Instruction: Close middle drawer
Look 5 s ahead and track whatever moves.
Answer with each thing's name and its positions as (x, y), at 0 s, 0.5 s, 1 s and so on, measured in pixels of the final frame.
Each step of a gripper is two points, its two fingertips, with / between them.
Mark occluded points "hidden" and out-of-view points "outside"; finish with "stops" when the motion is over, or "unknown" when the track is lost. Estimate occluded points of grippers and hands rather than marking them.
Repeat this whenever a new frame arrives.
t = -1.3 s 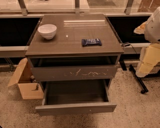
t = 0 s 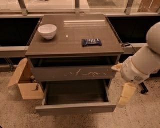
robot gripper: (112, 68)/(120, 106) (107, 73)/(116, 110) (101, 78)/(110, 115) (96, 86)/(104, 118) (93, 97)/(98, 117) (90, 108)/(92, 117) (89, 113)/(90, 116) (89, 114)/(90, 116) (92, 116)/(93, 118) (95, 118)/(96, 119) (97, 117)/(98, 119)

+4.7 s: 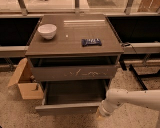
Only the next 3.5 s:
gray drawer: (76, 98) (76, 98) (76, 98) (76, 95) (76, 92) (76, 90) (76, 88) (76, 86)
robot gripper: (96, 118)/(97, 119) (97, 116)/(98, 118) (98, 113)/(98, 115) (98, 108)/(100, 115) (99, 98)/(104, 120) (100, 94)/(104, 115) (101, 90)/(105, 111) (102, 88)/(106, 108)

